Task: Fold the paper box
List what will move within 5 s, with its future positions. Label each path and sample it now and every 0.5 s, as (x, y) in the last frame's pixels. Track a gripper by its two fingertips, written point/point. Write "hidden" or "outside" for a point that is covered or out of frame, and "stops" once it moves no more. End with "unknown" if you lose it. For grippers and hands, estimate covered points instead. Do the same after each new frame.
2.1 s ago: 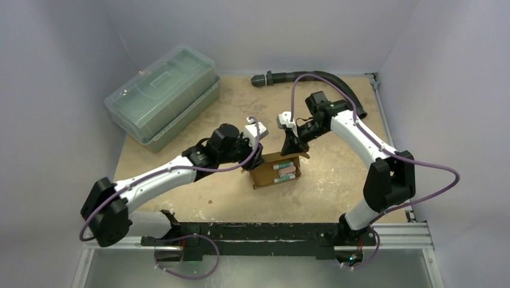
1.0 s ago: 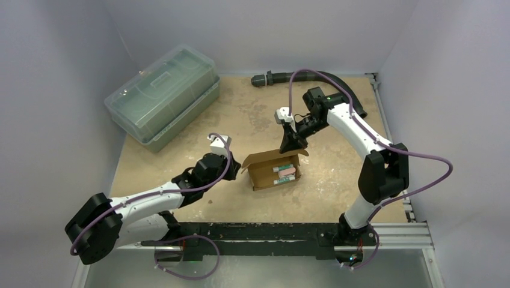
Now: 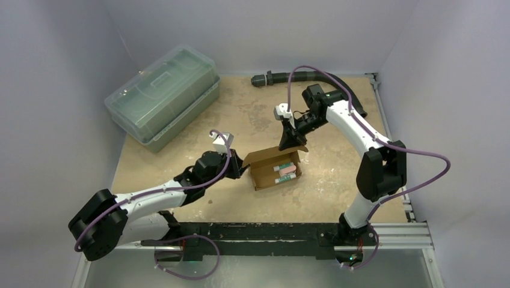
robot's left gripper: (248, 164)/(249, 164) (247, 161)/(248, 161) (245, 161)/(246, 161) (237, 167)/(238, 167) (246, 169)/(247, 169) (248, 169)/(249, 169) (253, 165)/(254, 165) (250, 168)/(251, 168) (241, 173)/(242, 173) (231, 170)/(235, 170) (242, 167)/(247, 168)
robot's right gripper: (279, 149)/(278, 148) (278, 148)/(278, 147) (277, 148)/(277, 148) (277, 148)/(277, 147) (277, 148)/(277, 147) (277, 148)/(277, 147) (277, 148)/(277, 148) (277, 149)/(277, 148) (278, 156)/(278, 156) (280, 166)/(280, 166) (283, 177)/(280, 170)

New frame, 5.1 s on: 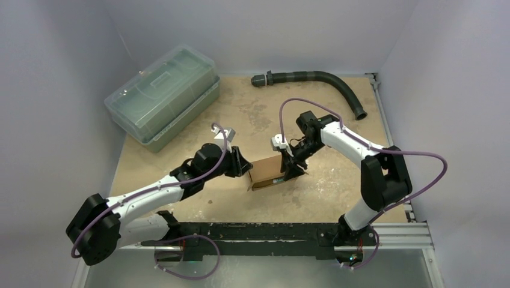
robot's left gripper: (247, 164)/(252, 165) (256, 175)/(257, 176) (257, 175)/(258, 175) (256, 172)/(258, 172) (241, 164)/(252, 166) (241, 173)/(253, 173) (244, 175)/(256, 174) (250, 179)/(259, 175) (253, 180)/(262, 174) (263, 174)/(267, 170) (262, 170)/(266, 166)
robot's right gripper: (283, 179)/(280, 172) (285, 184)/(280, 171) (284, 171)/(283, 168) (286, 170)/(286, 166) (293, 157)/(301, 146) (292, 162)/(300, 158) (295, 160)/(297, 160) (296, 160)/(298, 160) (298, 159)/(300, 159) (299, 158)/(300, 159) (304, 147)/(311, 139)

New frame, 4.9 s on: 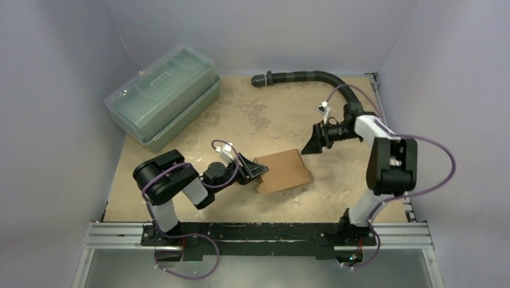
brown cardboard box: (283, 171) (279, 161) (274, 154) (270, 155) (268, 154) (267, 154) (266, 154) (262, 155) (256, 153) (257, 159) (259, 164)
robot's left gripper: (263, 171)/(267, 167) (259, 163)/(264, 156) (256, 159)/(259, 149) (254, 162)/(256, 151) (253, 163)/(254, 152) (252, 163)/(253, 152) (251, 162)/(252, 149) (234, 156)/(237, 140) (208, 143)/(224, 142) (218, 159)/(235, 158) (224, 166)/(241, 162)
robot's right gripper: (302, 152)/(308, 147) (299, 168)/(301, 141) (296, 168)/(297, 143) (289, 167)/(289, 145) (285, 162)/(285, 144) (284, 160)/(284, 151) (283, 160)/(283, 151) (281, 161)/(281, 151) (271, 167)/(271, 158) (267, 177)/(268, 174) (268, 174)/(269, 176)

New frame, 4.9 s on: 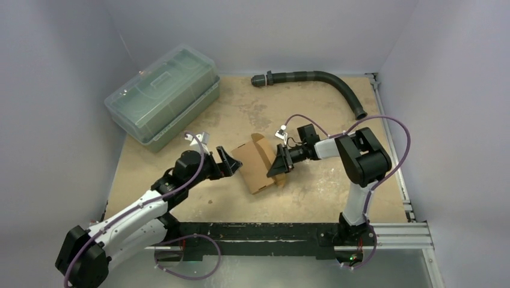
robot's left gripper: (224, 166)/(241, 163) (231, 162)/(249, 159) (233, 159)/(253, 158) (238, 159)/(257, 159) (240, 157)/(259, 158) (242, 155)/(259, 157) (245, 149)/(259, 153) (246, 145)/(260, 150) stops
robot's right gripper: (267, 174)/(268, 175) (267, 172)/(270, 176) (271, 167)/(276, 171) (280, 158)/(290, 158) (280, 149)/(281, 148) (270, 164)/(271, 163) (273, 162)/(274, 162) (288, 185)/(285, 161) (278, 185)/(274, 174) (278, 185)/(274, 176) (277, 184)/(276, 181)

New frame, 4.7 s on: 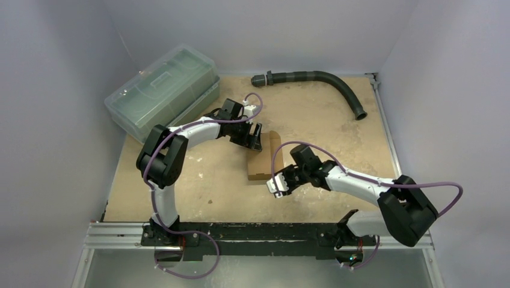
robot's right gripper: (278, 185)/(275, 178) (276, 182)/(276, 180) (274, 178)/(274, 178) (275, 177)/(275, 176) (276, 176)/(276, 176) (276, 176)/(276, 175) (275, 176)/(275, 176) (273, 176)/(273, 176) (272, 176)/(272, 176) (269, 176)/(270, 172) (275, 177)/(275, 166)

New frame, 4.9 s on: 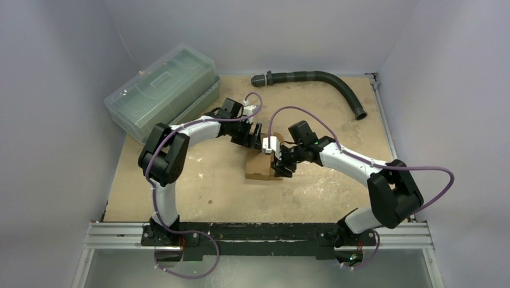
robot's left gripper: (248, 146)/(261, 150) (248, 146)/(261, 150) (248, 146)/(261, 151) (249, 146)/(262, 151) (248, 146)/(262, 150) (231, 145)/(243, 147) (240, 188)/(240, 188) (247, 177)/(247, 177) (235, 163)/(236, 163) (225, 136)/(227, 136) (224, 165)/(234, 164)
robot's right gripper: (274, 176)/(274, 164) (276, 179)/(276, 175) (274, 177)/(274, 177) (271, 176)/(271, 176) (275, 167)/(275, 161) (277, 128)/(277, 128) (266, 121)/(266, 121) (270, 137)/(270, 137) (281, 154)/(281, 154) (282, 159)/(283, 157) (270, 149)/(277, 132)

